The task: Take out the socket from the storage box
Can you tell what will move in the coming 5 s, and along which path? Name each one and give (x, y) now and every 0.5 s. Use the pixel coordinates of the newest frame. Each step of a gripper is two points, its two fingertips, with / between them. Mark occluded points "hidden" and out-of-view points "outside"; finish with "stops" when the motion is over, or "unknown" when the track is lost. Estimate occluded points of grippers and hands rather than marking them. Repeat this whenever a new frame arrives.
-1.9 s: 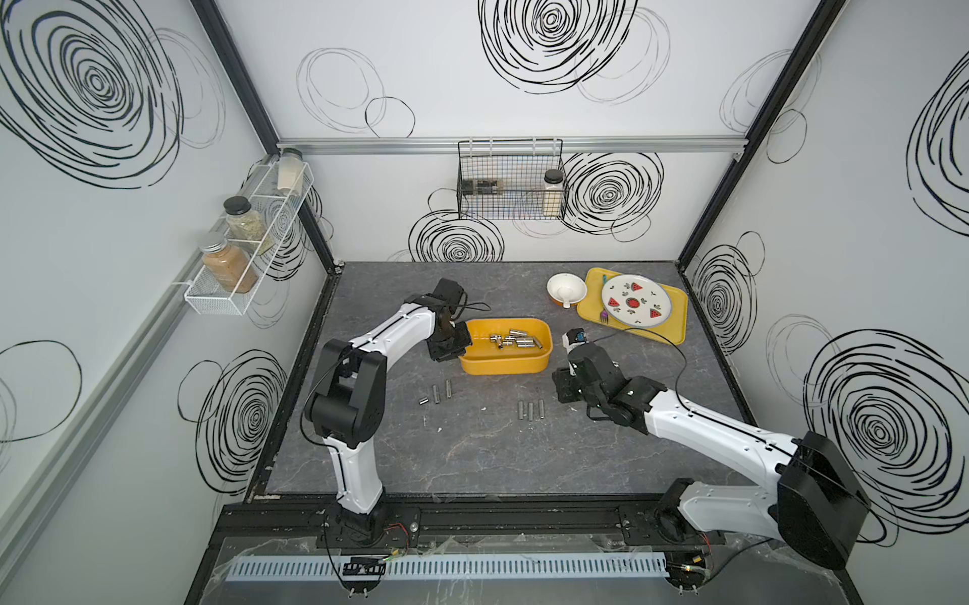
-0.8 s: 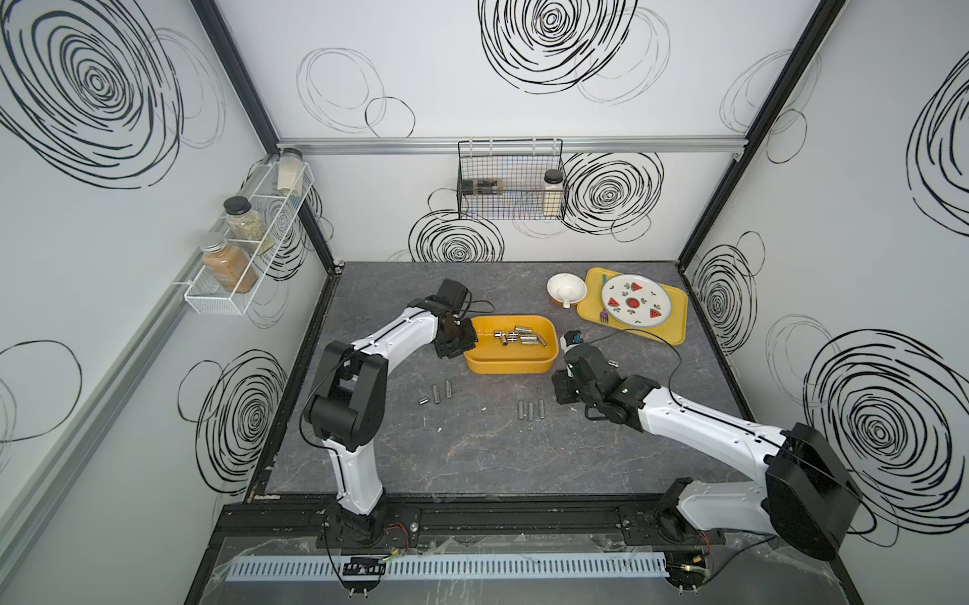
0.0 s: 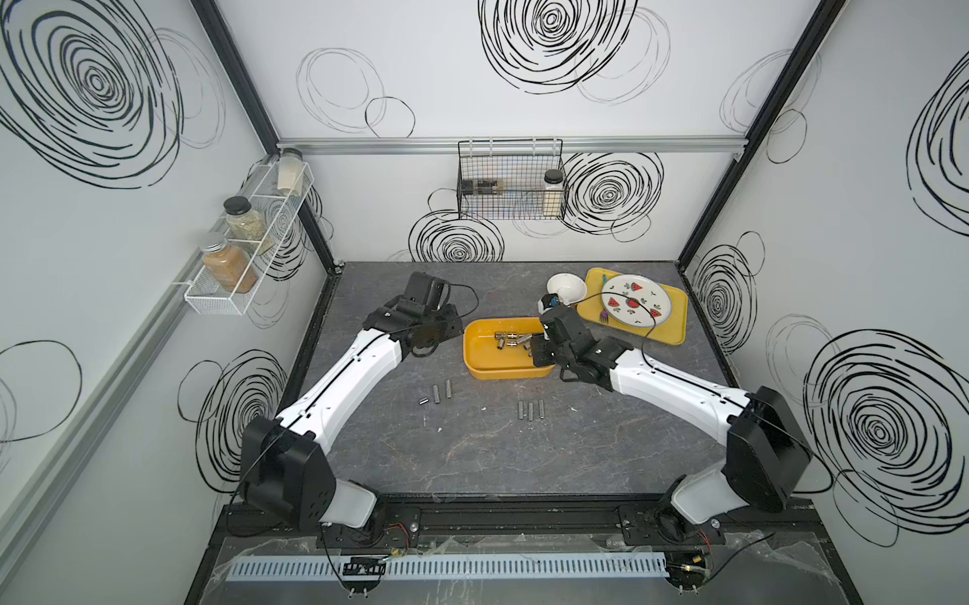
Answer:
robot's left gripper: (444, 329)/(462, 323) (421, 367)/(440, 363) (425, 369)/(444, 367) stops
robot's right gripper: (531, 342)/(545, 340) (518, 339)/(532, 338) (521, 333)/(534, 327) (521, 341)/(530, 332) (516, 346)/(522, 339) (513, 344)/(517, 341) (511, 331)/(516, 330) (548, 322)/(554, 322) (624, 355)/(630, 357) (625, 363)/(631, 365) (624, 363)/(631, 366)

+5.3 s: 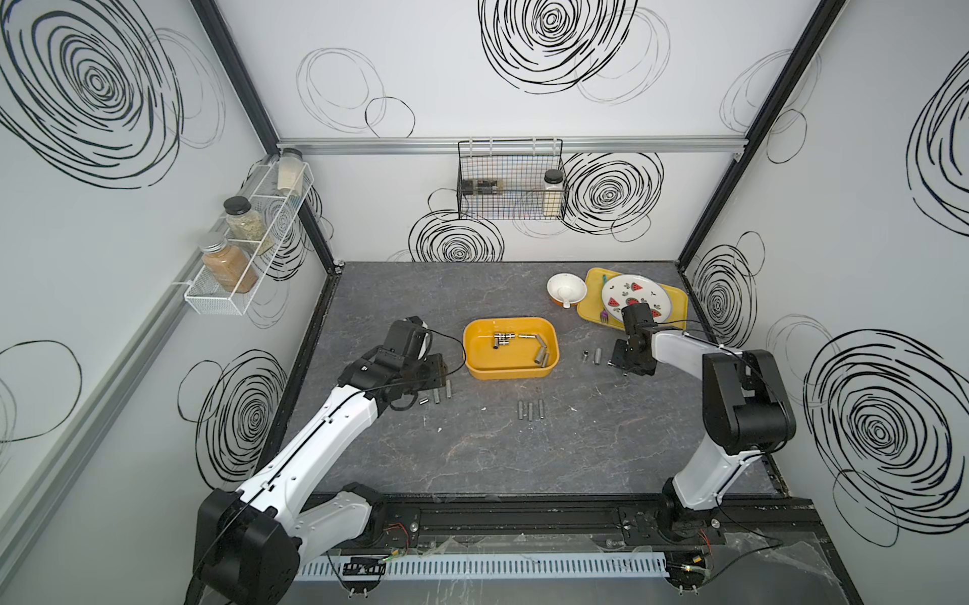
robot's left gripper: (427, 372)/(446, 369) (427, 372)/(447, 369) (429, 371)/(449, 369) (491, 345)/(511, 344) (499, 344)/(517, 342) (500, 343)/(517, 341) (500, 345)/(516, 344) (504, 344)/(513, 343) (507, 342)/(513, 342) (465, 349)/(472, 348) (411, 395)/(418, 392)
robot's right gripper: (623, 363)/(632, 366) (623, 362)/(632, 365) (623, 341)/(633, 345) (597, 353)/(607, 356) (591, 355)/(599, 358) (588, 358)/(597, 361) stops

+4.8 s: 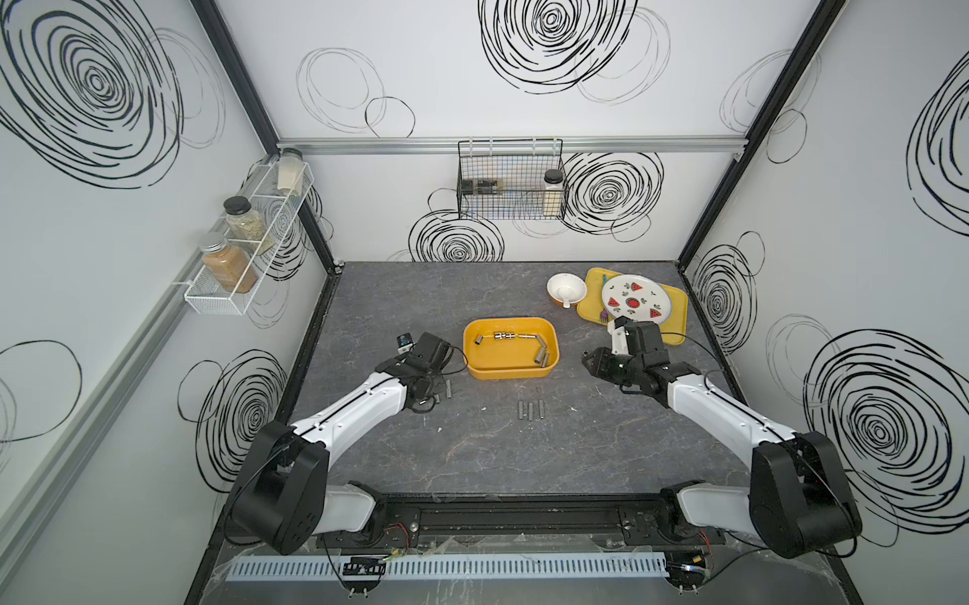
robot's left gripper: (421, 385)/(427, 383) (406, 403)/(413, 400) (402, 409)/(413, 403) (401, 407)/(416, 399) (412, 368)/(430, 359) stops
robot's right gripper: (582, 361)/(590, 365) (581, 361)/(590, 365) (581, 362)/(589, 365) (581, 363)/(589, 366) (569, 350)/(578, 352) (503, 332)/(516, 331) (494, 330)/(507, 329) stops

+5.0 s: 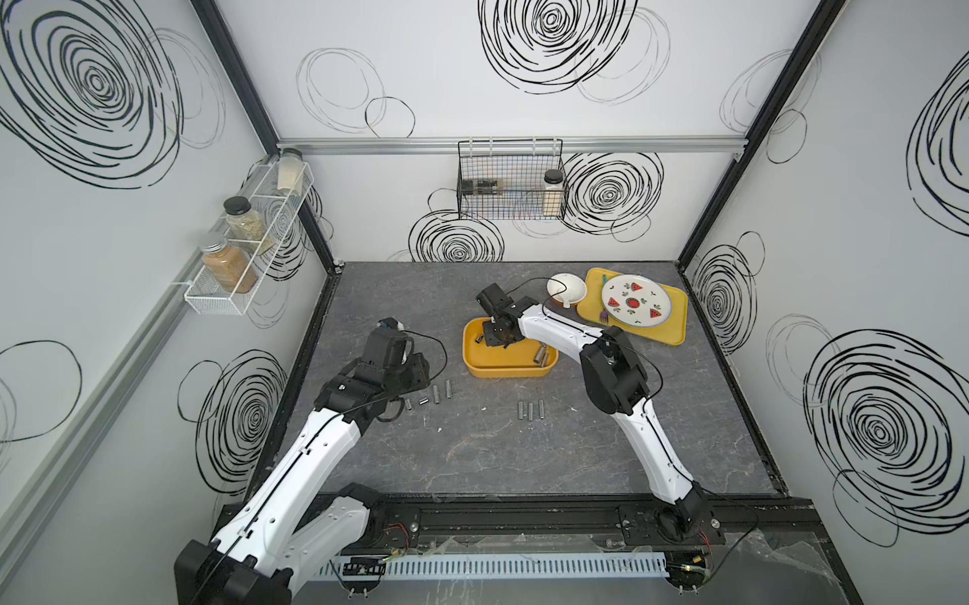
robot's left gripper: (409, 370)/(428, 365) (408, 370)/(427, 365) (409, 370)/(428, 365) (410, 370)/(429, 366) (412, 371)/(431, 366) (412, 371)/(431, 367) (412, 371)/(431, 367) (412, 371)/(431, 367) (426, 367)/(445, 363) (480, 344)/(496, 342) (474, 338)/(488, 337)
robot's right gripper: (495, 337)/(503, 336) (501, 330)/(509, 329) (573, 333)/(582, 334) (633, 365)/(642, 368) (639, 370)/(648, 374) (635, 373)/(645, 378) (633, 373)/(645, 378) (635, 368)/(648, 374) (632, 350)/(645, 357) (611, 351)/(623, 356) (604, 356)/(615, 361)

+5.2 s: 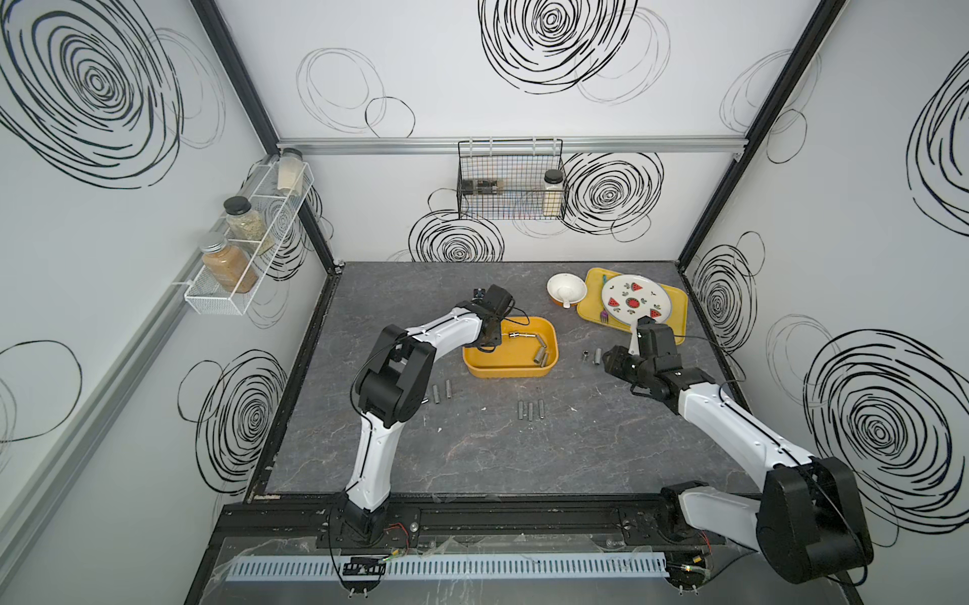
robot's left gripper: (473, 337)/(488, 336) (475, 338)/(488, 338) (481, 337)/(489, 336) (484, 330)/(492, 330) (411, 368)/(419, 365) (388, 408)/(395, 402) (388, 413)/(397, 406) (388, 415)/(399, 407) (391, 403)/(402, 395) (393, 358)/(408, 351) (392, 362)/(407, 357)
robot's right gripper: (602, 357)/(614, 362) (602, 358)/(613, 363) (601, 359)/(612, 364) (599, 359)/(610, 364) (597, 358)/(608, 362) (596, 359)/(607, 363) (594, 359)/(605, 364) (594, 360)/(604, 365) (594, 360)/(605, 365) (569, 338)/(581, 341) (509, 331)/(523, 330)

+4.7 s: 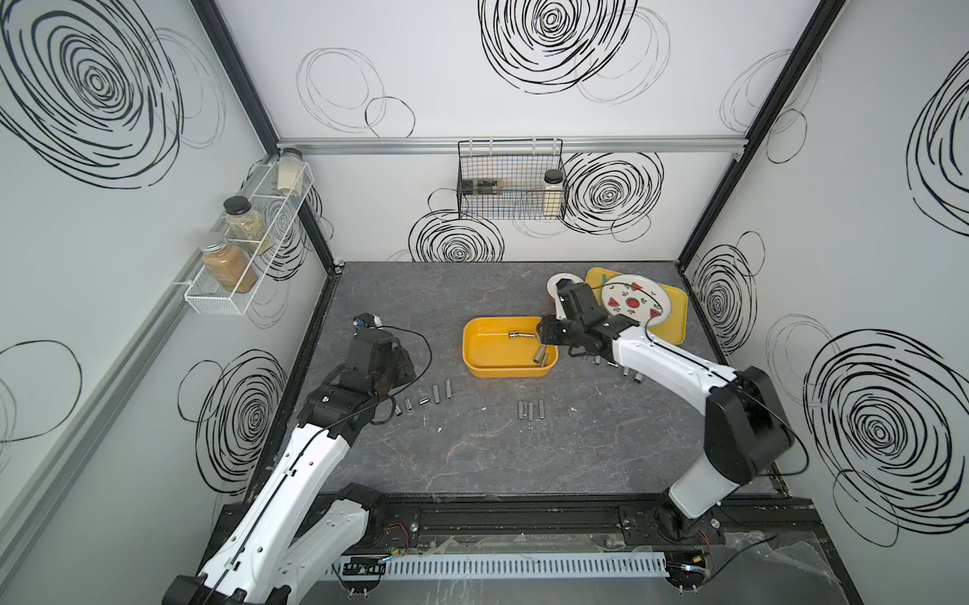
robot's right gripper: (536, 329)/(550, 329) (503, 329)/(518, 327) (506, 332)/(520, 331) (503, 336)/(514, 334) (503, 336)/(511, 335) (507, 329)/(516, 327) (581, 316)/(591, 317) (649, 368)/(659, 372) (654, 381)/(663, 386) stops

